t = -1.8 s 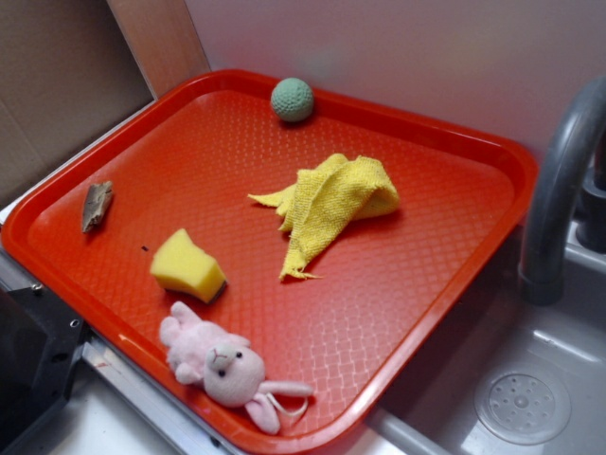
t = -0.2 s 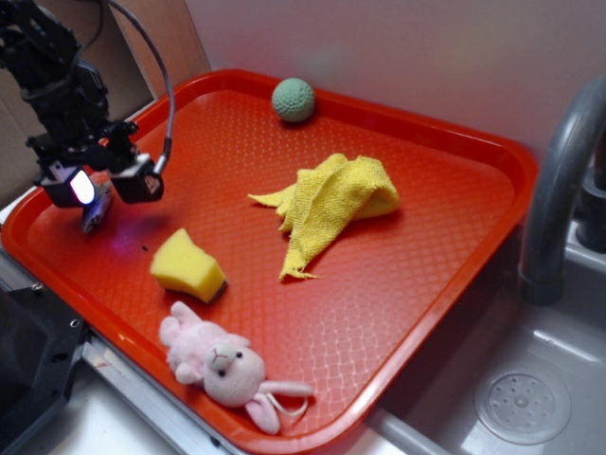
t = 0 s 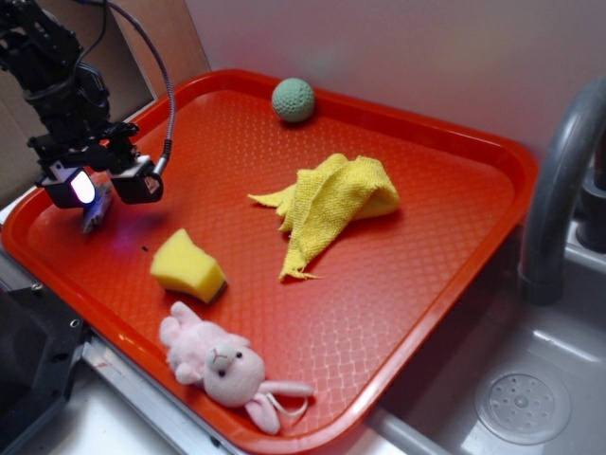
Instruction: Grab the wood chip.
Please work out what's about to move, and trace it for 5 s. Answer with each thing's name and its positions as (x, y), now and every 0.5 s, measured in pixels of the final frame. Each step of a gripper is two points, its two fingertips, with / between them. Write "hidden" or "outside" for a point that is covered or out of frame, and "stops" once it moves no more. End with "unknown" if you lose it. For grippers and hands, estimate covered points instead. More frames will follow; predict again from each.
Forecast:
brown wood chip: (97, 206) (97, 206) (103, 209) (100, 211) (98, 215) (98, 221) (99, 222) (101, 221) (111, 214) (122, 205) (127, 199)
black robot gripper: (80, 200)/(128, 196) (80, 200)/(128, 196) (55, 206)/(108, 191) (73, 196)/(125, 186) (69, 196)/(120, 189) (34, 212)/(82, 204) (15, 229)/(63, 218) (21, 237)/(74, 222) (41, 232)/(98, 214) (51, 222)/(107, 204) (55, 219)/(110, 197)

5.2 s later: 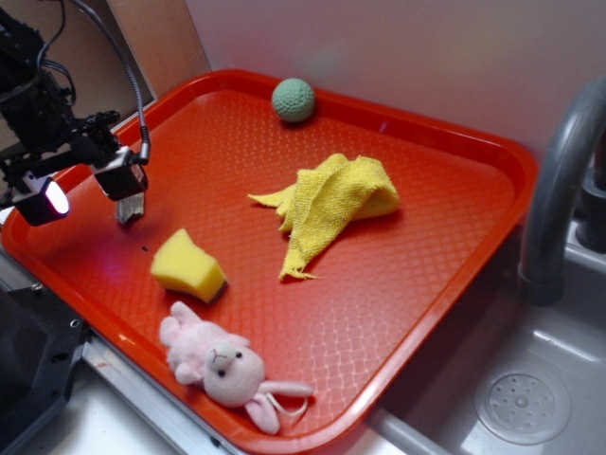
black robot gripper: (56, 217)/(112, 194) (73, 215)/(128, 194) (98, 219)/(149, 201) (106, 217)/(153, 202) (113, 207)/(143, 198) (112, 206)/(142, 197) (105, 205)/(140, 196) (89, 80)/(105, 75) (70, 12)/(80, 9) (71, 104)/(100, 100) (101, 155)/(139, 156)

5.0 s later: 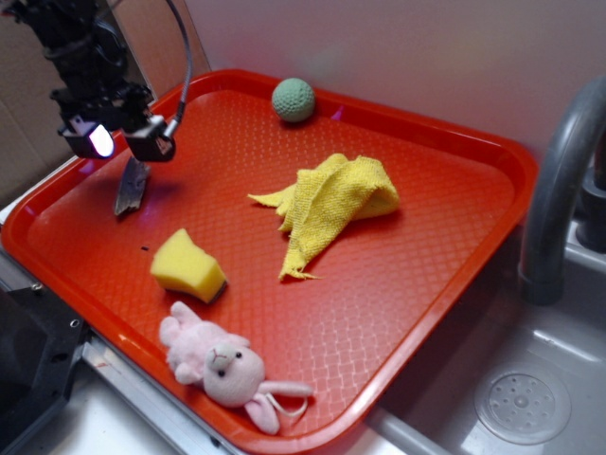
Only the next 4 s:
brown wood chip: (132, 186) (132, 186) (133, 188) (132, 188) (131, 188) (130, 189) (131, 189) (130, 188) (117, 164)
black robot gripper: (101, 155)/(139, 156) (114, 169)/(156, 171) (118, 172)/(167, 170) (112, 182)/(159, 178) (106, 191)/(151, 186) (108, 196)/(145, 194) (116, 196)/(141, 194) (115, 196)/(141, 194) (102, 172)/(127, 169)

